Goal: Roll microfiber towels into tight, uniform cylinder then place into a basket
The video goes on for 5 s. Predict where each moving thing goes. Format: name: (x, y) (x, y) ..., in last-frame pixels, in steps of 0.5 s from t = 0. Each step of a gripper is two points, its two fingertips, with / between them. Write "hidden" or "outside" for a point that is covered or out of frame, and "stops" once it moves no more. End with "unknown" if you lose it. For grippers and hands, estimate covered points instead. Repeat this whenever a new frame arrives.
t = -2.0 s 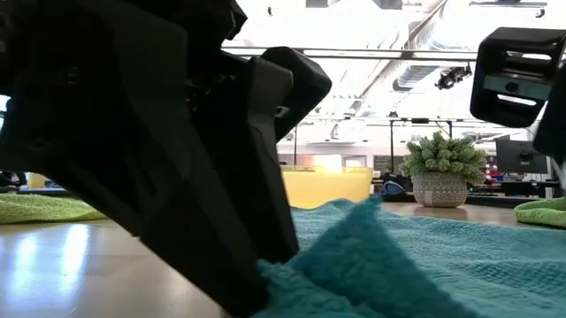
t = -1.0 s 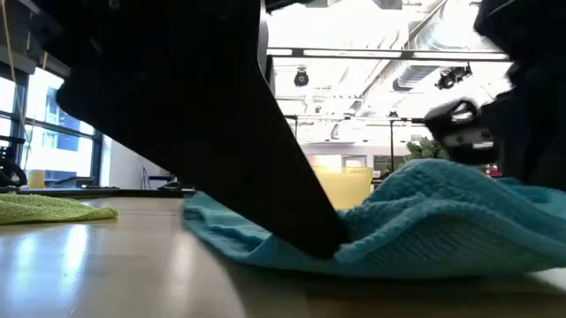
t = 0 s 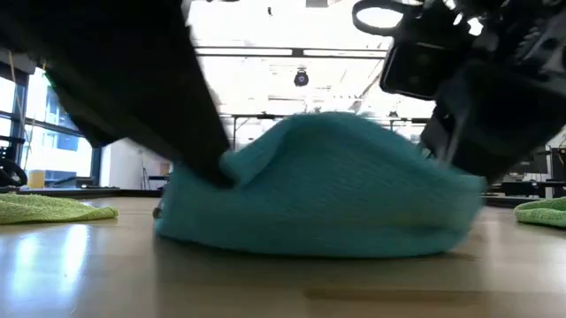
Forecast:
teal microfiber towel: (320, 193) (276, 208) (282, 222) (287, 235) (287, 235) (287, 236) (291, 237) (258, 223) (211, 225) (203, 214) (198, 213)
robot's left gripper: (232, 149)/(233, 149) (178, 190)/(179, 190) (165, 198)/(165, 198) (164, 200)/(164, 200) (166, 200)/(166, 200) (181, 201)/(181, 201) (180, 202)/(180, 202) (137, 203)/(137, 203) (88, 223)/(88, 223) (96, 182)/(96, 176) (237, 100)/(246, 88)
robot's right gripper: (443, 202)/(443, 202) (381, 206)/(381, 206) (390, 185)/(379, 194) (468, 163)/(427, 158) (505, 252)/(436, 211) (474, 263)/(414, 218) (482, 262)/(476, 259) (391, 186)/(390, 186) (344, 216)/(344, 216) (338, 232)/(338, 232) (330, 230)/(330, 230)

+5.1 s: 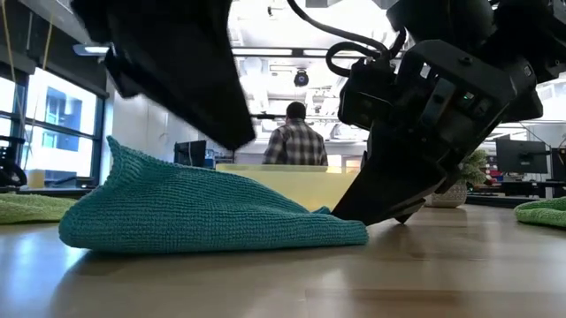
teal microfiber towel: (196, 213) (199, 218) (202, 224) (203, 226) (202, 228) (209, 229) (215, 230) (214, 230) (210, 231) (196, 231) (234, 230)
robot's left gripper: (235, 128)/(244, 121) (147, 216)/(150, 218) (140, 224)/(142, 225) (145, 223)/(143, 227) (153, 220)/(152, 224) (160, 219)/(160, 222) (163, 219)/(163, 221) (164, 218)/(164, 221) (152, 224)/(149, 226) (150, 162)/(136, 151) (156, 58)/(134, 17)
robot's right gripper: (331, 231)/(331, 231) (333, 232)/(333, 232) (356, 110)/(333, 123) (368, 191)/(337, 178) (365, 232)/(334, 215) (337, 251)/(310, 230) (381, 228)/(349, 209) (363, 218)/(330, 196) (349, 261)/(321, 239) (344, 264)/(342, 263) (378, 233)/(377, 233)

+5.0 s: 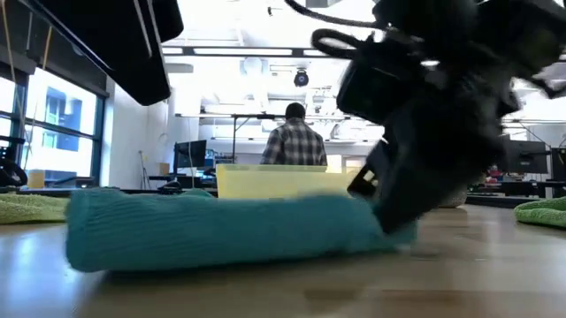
teal microfiber towel: (234, 230) (235, 227) (236, 225) (236, 225) (234, 228) (232, 231) (232, 232) (232, 228) (235, 223) (240, 218) (246, 214)
robot's left gripper: (156, 58)/(134, 17) (191, 94)/(178, 84) (177, 193)/(164, 203) (153, 209)/(138, 219) (140, 219)/(139, 219) (119, 147)/(119, 147) (125, 246)/(125, 246) (138, 247)/(138, 247) (143, 248)/(143, 248) (144, 247)/(144, 247) (152, 160)/(152, 146)
robot's right gripper: (378, 233)/(377, 233) (354, 234)/(354, 234) (357, 244)/(357, 244) (358, 245)/(358, 245) (363, 246)/(363, 246) (387, 237)/(387, 238) (371, 249)/(367, 255) (433, 126)/(380, 144) (375, 200)/(334, 175) (392, 246)/(354, 224) (400, 256)/(398, 256)

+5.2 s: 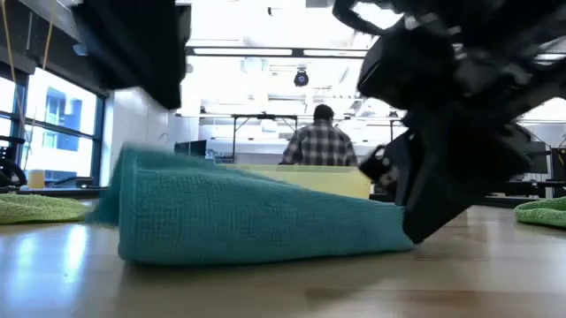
teal microfiber towel: (248, 212) (260, 214) (258, 221) (251, 223) (238, 225) (190, 246) (190, 246) (192, 246) (202, 245) (200, 242) (173, 227)
robot's left gripper: (175, 76)/(174, 46) (242, 115)/(237, 95) (211, 179)/(198, 183) (199, 219)/(198, 223) (173, 219)/(173, 218) (163, 247)/(164, 245) (105, 297)/(105, 296) (131, 292)/(132, 292) (147, 282)/(147, 280) (99, 215)/(98, 198) (8, 170)/outside
robot's right gripper: (424, 265)/(423, 265) (396, 232)/(395, 232) (390, 230)/(390, 231) (389, 229)/(389, 230) (401, 221)/(400, 221) (378, 235)/(374, 239) (409, 167)/(368, 162) (427, 214)/(348, 182) (385, 231)/(367, 222) (394, 228)/(392, 229) (369, 237)/(369, 238)

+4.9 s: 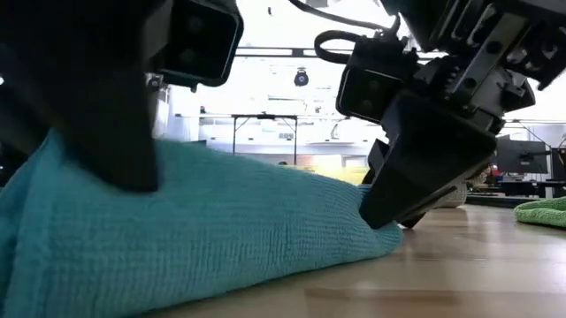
teal microfiber towel: (172, 230) (175, 215) (173, 217) (172, 217) (171, 221) (171, 226) (172, 218) (174, 231) (176, 245) (176, 253) (181, 245)
robot's left gripper: (77, 164)/(74, 142) outside (253, 113)/(263, 81) (169, 174)/(171, 105) (120, 184)/(128, 127) outside outside (282, 108)/(301, 47) (151, 167)/(152, 93) (131, 273)/(132, 212) outside
robot's right gripper: (363, 233)/(363, 234) (373, 241)/(372, 241) (371, 237)/(370, 238) (370, 237)/(370, 238) (365, 236)/(365, 237) (348, 232)/(347, 233) (345, 229)/(343, 231) (347, 233)/(347, 234) (348, 234)/(348, 234) (349, 230)/(345, 232) (428, 124)/(368, 117)

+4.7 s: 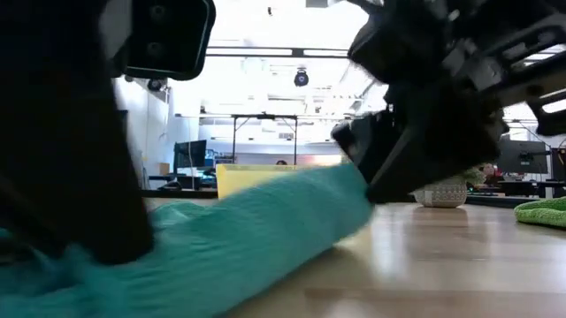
teal microfiber towel: (175, 254) (182, 248) (185, 255) (184, 249) (178, 230) (173, 220) (167, 225) (161, 230) (149, 233) (131, 235) (124, 242)
robot's left gripper: outside/(52, 299) outside outside/(58, 313) outside (89, 103)/(55, 83) (114, 101)/(89, 70) (97, 208)/(36, 232) (24, 239)/(20, 240) outside outside outside
robot's right gripper: (369, 199)/(346, 200) (376, 154)/(331, 130) (367, 249)/(323, 213) (346, 256)/(339, 251) (339, 267)/(339, 267) (346, 243)/(346, 243) (342, 239)/(342, 239) (344, 228)/(333, 232) (353, 146)/(322, 145) (327, 195)/(261, 156) (250, 237)/(208, 187)

